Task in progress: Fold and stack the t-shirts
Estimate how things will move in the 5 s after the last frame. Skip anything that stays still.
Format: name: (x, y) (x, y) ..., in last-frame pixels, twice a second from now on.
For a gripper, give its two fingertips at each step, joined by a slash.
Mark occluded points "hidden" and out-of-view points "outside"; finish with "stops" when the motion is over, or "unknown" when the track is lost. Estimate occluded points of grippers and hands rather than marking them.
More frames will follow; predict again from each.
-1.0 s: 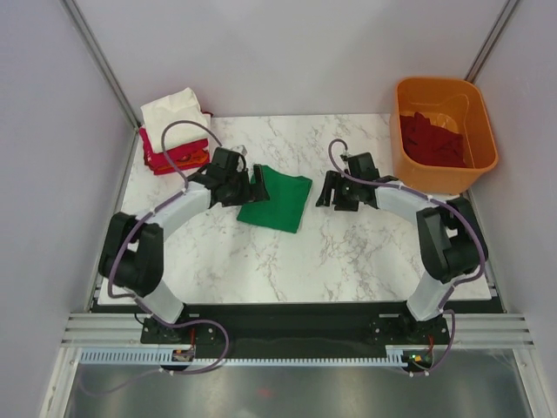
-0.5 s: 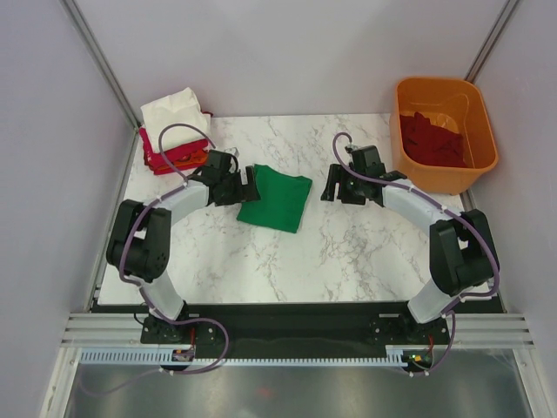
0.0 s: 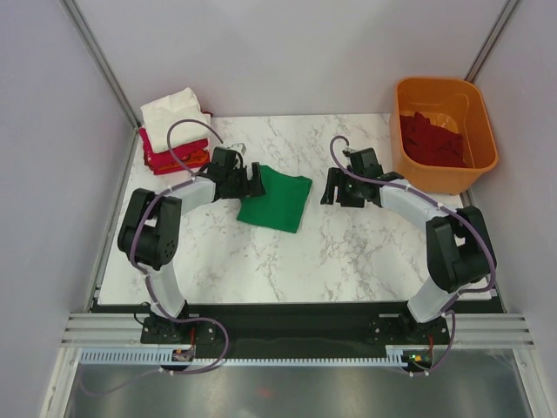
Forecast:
green folded t-shirt: (276, 199) (279, 200) (290, 202) (259, 160) (237, 131) (214, 96) (184, 108) (172, 114) stops
robot's left gripper: (241, 194)/(264, 192) (264, 197)/(274, 197) (280, 201)/(280, 201) (252, 146)/(252, 146) (232, 117)/(232, 117) (194, 82)/(194, 82) (167, 100)/(167, 100) (143, 136)/(159, 121) (138, 123)/(155, 108) (159, 75)/(161, 74) (196, 99)/(197, 99)
robot's right gripper: (322, 202)/(341, 204) (319, 205)/(337, 207) (318, 204)/(336, 206) (317, 200)/(334, 202) (315, 200)/(331, 202) (314, 200)/(330, 202) (312, 199)/(328, 201) (311, 201)/(327, 203) (309, 204)/(325, 206) stops

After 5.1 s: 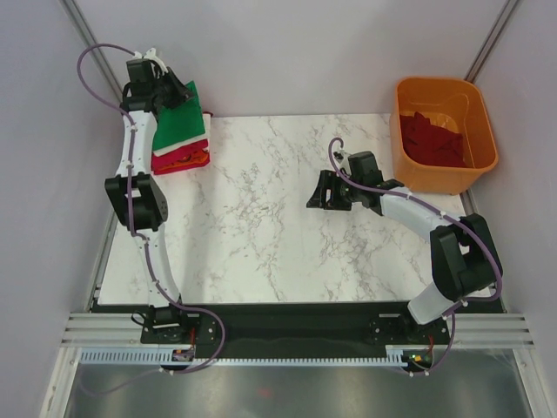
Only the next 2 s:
robot's left gripper: (193, 95)/(194, 95) (191, 93)/(193, 92) (187, 89)/(204, 78) (165, 51)/(186, 40) (161, 158)/(188, 152)
robot's right gripper: (308, 205)/(323, 207) (306, 203)/(322, 204) (305, 204)/(320, 206) (304, 201)/(321, 202) (293, 182)/(312, 173)

